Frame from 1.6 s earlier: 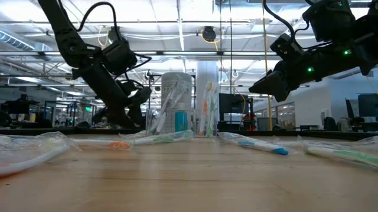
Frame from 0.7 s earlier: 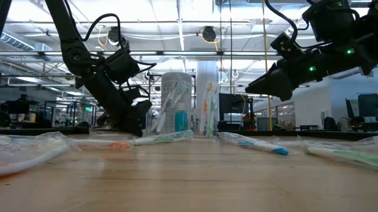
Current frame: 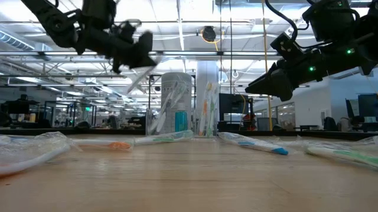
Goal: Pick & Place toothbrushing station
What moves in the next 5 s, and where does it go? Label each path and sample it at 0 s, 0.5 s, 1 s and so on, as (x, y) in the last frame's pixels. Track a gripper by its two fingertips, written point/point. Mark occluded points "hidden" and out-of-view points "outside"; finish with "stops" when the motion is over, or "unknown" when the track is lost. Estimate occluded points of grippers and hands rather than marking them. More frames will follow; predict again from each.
wrapped white and yellow toothbrush: (144, 75) (156, 87) (166, 99) (164, 108) stops
robot's left gripper: (156, 64)/(156, 63) (170, 57)/(171, 57) (175, 80)/(176, 80) (170, 91)/(171, 91) (170, 91)/(171, 91) (168, 86)/(176, 86) (160, 62)/(166, 61) (158, 61)/(163, 61) stops
robot's right gripper: (246, 90)/(249, 86) (246, 90)/(249, 86) (246, 90)/(249, 86) (246, 90)/(249, 86) (246, 90)/(249, 86) (246, 90)/(249, 86) (244, 83)/(248, 81) (230, 71)/(231, 73) (223, 80)/(220, 81) (274, 96)/(265, 100) (359, 144)/(349, 145)

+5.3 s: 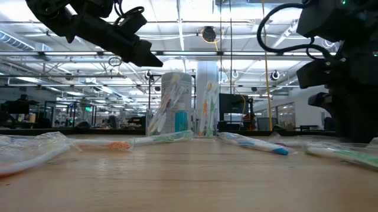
wrapped white and grey toothbrush: (322, 143) (283, 118) (244, 89) (225, 80) (215, 95) (208, 108) stops
robot's left gripper: (158, 62)/(163, 64) (158, 62)/(162, 64) (158, 62)/(162, 64) (157, 63)/(162, 64) (158, 64)/(164, 63) (159, 63)/(165, 62) (159, 63)/(165, 62) (159, 64)/(165, 62) (163, 65)/(168, 62) (161, 73)/(165, 71) (154, 75)/(151, 78)
robot's right gripper: (353, 153)/(343, 151) (299, 133)/(297, 131) (253, 76)/(253, 76) (232, 72)/(232, 72) (229, 87)/(229, 87) (217, 96)/(216, 95) (215, 96)/(210, 89) (220, 88)/(218, 78) (226, 64)/(226, 54) (243, 50)/(247, 44) (248, 39)/(253, 35)

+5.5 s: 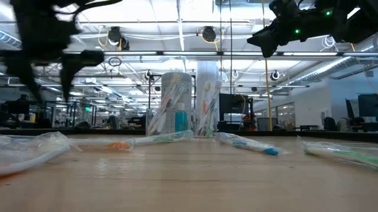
wrapped blue and white toothbrush: (24, 140) (24, 140) (27, 140) (28, 140) (28, 140) (45, 134) (122, 94) (178, 35) (184, 54) stops
robot's left gripper: (69, 106)/(48, 109) (49, 119)/(21, 125) (67, 129)/(44, 135) (115, 107)/(101, 110) (38, 126)/(30, 121) (24, 147)/(12, 144) (135, 88)/(135, 88) (173, 40)/(173, 41) (179, 52)/(178, 54) (182, 53)/(181, 55) (179, 50)/(178, 52)
robot's right gripper: (248, 40)/(253, 36) (248, 40)/(253, 36) (248, 40)/(253, 36) (248, 41)/(253, 36) (248, 42)/(252, 37) (248, 42)/(252, 37) (236, 22)/(238, 22) (216, 16)/(214, 23) (192, 49)/(193, 56) (187, 52)/(188, 59) (186, 48)/(188, 56)

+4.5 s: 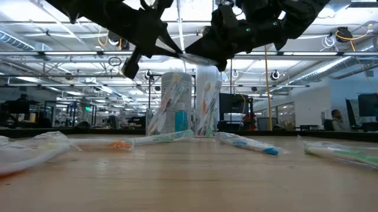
wrapped blue and white toothbrush: (187, 57) (184, 56) (185, 54) (187, 51) (188, 52) (188, 54) (189, 57) (188, 54) (187, 52) (176, 60) (162, 71)
robot's left gripper: (182, 53)/(181, 55) (179, 50)/(178, 52) (185, 41)/(183, 43) (185, 40)/(184, 42) (186, 36)/(183, 44) (185, 28)/(182, 46) (163, 16)/(169, 23) (174, 40)/(176, 36) (187, 47)/(189, 42) (188, 44)/(188, 44) (168, 55)/(168, 55)
robot's right gripper: (187, 52)/(188, 59) (186, 48)/(188, 56) (186, 47)/(187, 52) (187, 47)/(187, 49) (188, 51)/(188, 52) (192, 62)/(192, 62) (192, 62)/(192, 62) (191, 59)/(191, 60) (190, 56)/(190, 57) (190, 58)/(190, 59) (194, 68)/(195, 72)

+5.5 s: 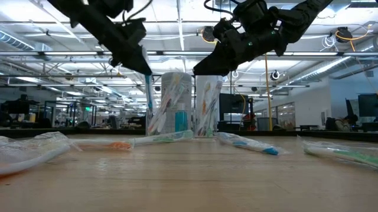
wrapped blue and white toothbrush: (148, 82) (151, 101) (154, 100) (159, 102) stops
robot's left gripper: (150, 74)/(150, 74) (154, 95)/(155, 94) (157, 93)/(159, 93) (154, 92)/(159, 92) (148, 69)/(152, 66) (149, 73)/(154, 70) stops
robot's right gripper: (195, 69)/(195, 73) (195, 69)/(195, 73) (195, 69)/(195, 73) (195, 69)/(195, 73) (219, 68)/(218, 73) (238, 117)/(240, 120) (227, 137)/(229, 142) (215, 135)/(215, 135) (203, 111)/(202, 113) (205, 136)/(204, 141) (203, 145)/(202, 146)

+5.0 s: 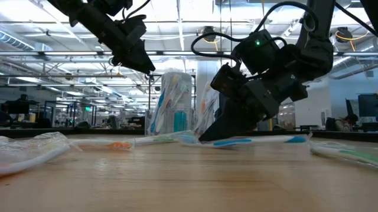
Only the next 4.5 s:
wrapped blue and white toothbrush: (243, 141) (231, 116) (203, 64) (200, 92) (202, 102) (204, 103) (208, 99) (211, 93) (207, 102) (207, 102)
robot's right gripper: (203, 145)/(202, 146) (197, 101)/(197, 101) (201, 35)/(201, 35) (200, 72)/(200, 72) (200, 81)/(200, 81) (208, 85)/(209, 85) (210, 85)/(213, 79) (220, 69)/(223, 61) (212, 91)/(216, 84) (212, 89)/(215, 82)

